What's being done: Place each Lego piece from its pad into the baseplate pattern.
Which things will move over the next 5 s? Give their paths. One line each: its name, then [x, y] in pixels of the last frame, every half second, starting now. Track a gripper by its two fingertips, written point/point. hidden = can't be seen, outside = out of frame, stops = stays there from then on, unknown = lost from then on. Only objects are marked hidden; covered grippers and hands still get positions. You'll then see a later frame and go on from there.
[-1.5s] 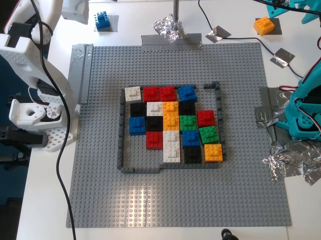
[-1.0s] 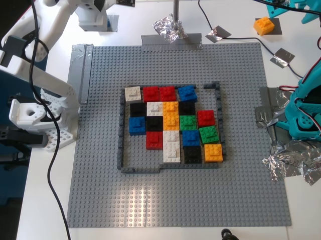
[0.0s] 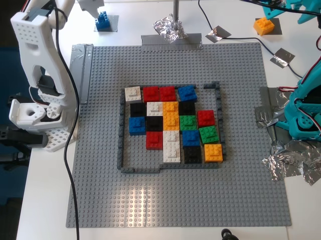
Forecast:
blue Lego block: [102, 20] [102, 20] [102, 20] [104, 18] [105, 17] [105, 11] [108, 37] [112, 77] hidden hidden [154, 157]
orange Lego block: [264, 26] [264, 26] [264, 26] [264, 26] [264, 26] [264, 27] [263, 24] [259, 20] [250, 19] hidden hidden
left gripper: [97, 19]/[102, 10] [98, 19]/[103, 11] [100, 20]/[103, 13] [102, 18]/[105, 11] [105, 17]/[106, 9] [104, 11]/[106, 4] [105, 37]/[110, 31] [108, 84]/[116, 80] [114, 121]/[123, 119] [130, 150]/[139, 150] [146, 155]/[155, 154]
right gripper: [299, 23]/[292, 11] [289, 24]/[282, 14] [278, 25]/[271, 16] [272, 25]/[264, 18] [269, 25]/[262, 19] [267, 26]/[261, 20] [266, 24]/[260, 18] [262, 19]/[256, 13] [252, 20]/[245, 14] [242, 36]/[234, 32] [234, 64]/[225, 62]

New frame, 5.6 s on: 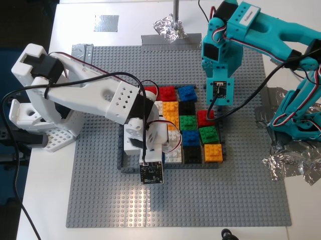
left gripper: [151, 154]/[160, 154] [150, 153]/[160, 153] [143, 131]/[156, 130] [135, 95]/[148, 90] [120, 58]/[130, 51] [98, 25]/[104, 18] [80, 21]/[84, 12] [84, 30]/[87, 21] [94, 32]/[96, 22] [95, 29]/[98, 20] [95, 30]/[98, 20]
right gripper: [223, 79]/[214, 79] [215, 84]/[206, 84] [210, 89]/[201, 89] [208, 92]/[199, 92] [208, 92]/[198, 93] [210, 91]/[197, 92] [216, 85]/[202, 85] [232, 72]/[218, 69] [259, 52]/[247, 45] [290, 45]/[283, 37] [304, 41]/[300, 34]

